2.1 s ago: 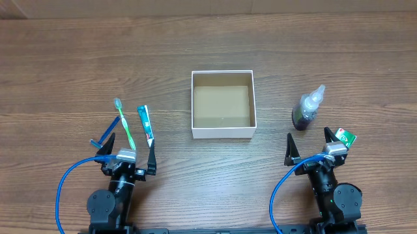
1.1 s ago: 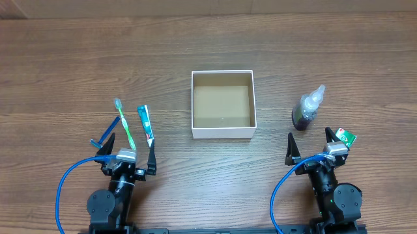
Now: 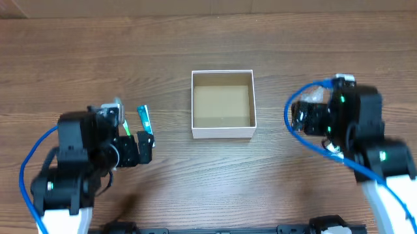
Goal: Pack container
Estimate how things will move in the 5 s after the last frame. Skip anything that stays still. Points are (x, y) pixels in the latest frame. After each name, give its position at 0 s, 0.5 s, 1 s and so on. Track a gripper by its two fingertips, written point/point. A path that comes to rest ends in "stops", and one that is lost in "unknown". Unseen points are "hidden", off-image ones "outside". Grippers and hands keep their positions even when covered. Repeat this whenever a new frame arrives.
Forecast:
clear bottle with dark liquid: (307, 109) (307, 109) (307, 109) (307, 109) (307, 109) (298, 104) (259, 77) (238, 76) (222, 82) (212, 84) (212, 84)
robot's left gripper: (117, 141)/(152, 138) (121, 137)/(155, 133) (121, 132)/(154, 129) stops
robot's right gripper: (293, 106)/(330, 109) (306, 95)/(341, 103) (294, 100)/(326, 105) (292, 102)/(317, 106) (297, 104)/(315, 107) (301, 109)/(314, 111) (264, 71)/(280, 69) (217, 80)/(230, 78) (212, 80)/(224, 80) (207, 81)/(228, 81) (341, 69)/(375, 95)

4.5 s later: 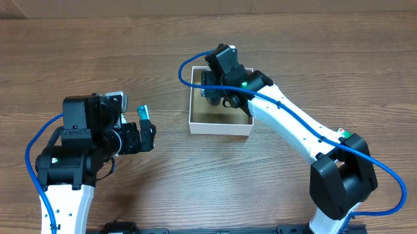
green and white soap packet: (341, 144) (341, 144) (341, 144) (341, 144) (339, 144) (335, 141) (323, 103) (267, 93) (238, 92) (236, 94) (235, 95)
robot's left gripper: (120, 132)/(154, 129) (118, 134)/(152, 130) (117, 134)/(152, 130) (117, 134)/(152, 130) (117, 134)/(152, 130) (117, 134)/(152, 130) (117, 134)/(152, 130) (117, 134)/(152, 130) (117, 134)/(152, 130) (121, 135)/(155, 133) (139, 121)/(172, 118)
robot's right gripper: (207, 81)/(228, 81) (341, 69)/(375, 95) (336, 125)/(358, 150) (328, 131)/(351, 153) (323, 133)/(345, 153) (329, 137)/(340, 147) (325, 111)/(339, 119) (237, 78)/(252, 77) (225, 89)/(252, 87) (329, 66)/(365, 83) (309, 134)/(342, 149)

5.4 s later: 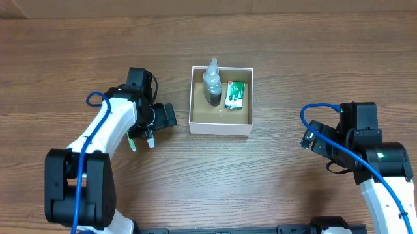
teal toothpaste tube: (146, 125) (149, 124) (154, 123) (175, 94) hidden (232, 116) stops
green toothbrush: (125, 125) (125, 125) (125, 125) (125, 125) (125, 125) (125, 125) (126, 124) (133, 121) (157, 117) (186, 113) (215, 108)
robot's left gripper: (145, 131)/(173, 122) (148, 133)/(168, 126) (155, 131)/(161, 129) (167, 96)/(168, 96) (219, 100)/(228, 107) (121, 88)/(152, 80) (117, 135)/(142, 122) (128, 129)/(141, 122) (135, 129)/(136, 129) (215, 91)/(216, 91) (216, 99)/(226, 107)

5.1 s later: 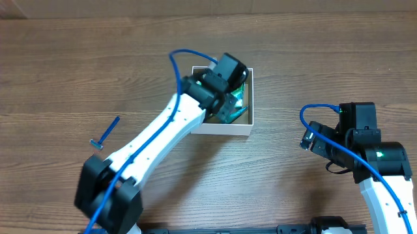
blue razor: (106, 133) (106, 133) (106, 133) (106, 133) (106, 133) (109, 135) (110, 138) hidden hidden hidden (236, 116)
robot's left gripper: (211, 96)/(219, 101) (81, 122)/(101, 91) (116, 141)/(113, 114) (118, 139)/(110, 116) (116, 144)/(107, 121) (110, 145)/(106, 137) (106, 143)/(106, 143) (123, 60)/(124, 60) (221, 79)/(221, 79) (210, 83)/(228, 93) (145, 64)/(183, 60)
robot's right gripper: (306, 136)/(340, 150) (306, 135)/(340, 150) (306, 136)/(340, 150) (306, 136)/(339, 150) (306, 136)/(339, 150) (306, 136)/(340, 150) (306, 136)/(340, 150) (306, 136)/(339, 150) (306, 136)/(339, 150) (306, 136)/(339, 150) (296, 106)/(328, 115)

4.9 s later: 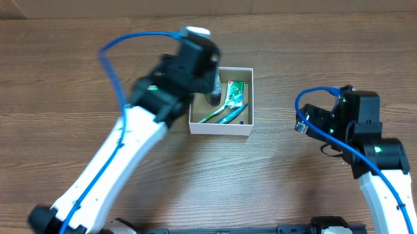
robot's left gripper: (174, 64)/(205, 67) (97, 77)/(132, 61) (102, 132)/(142, 123) (102, 179)/(140, 170) (103, 179)/(140, 170) (103, 179)/(140, 170) (103, 179)/(140, 170) (100, 172)/(137, 163) (111, 132)/(148, 135) (117, 136)/(153, 140) (118, 136)/(153, 141)
robot's right gripper: (298, 113)/(329, 124) (293, 88)/(326, 94) (316, 139)/(350, 150) (311, 150)/(339, 164) (311, 136)/(344, 139) (299, 131)/(332, 130) stops

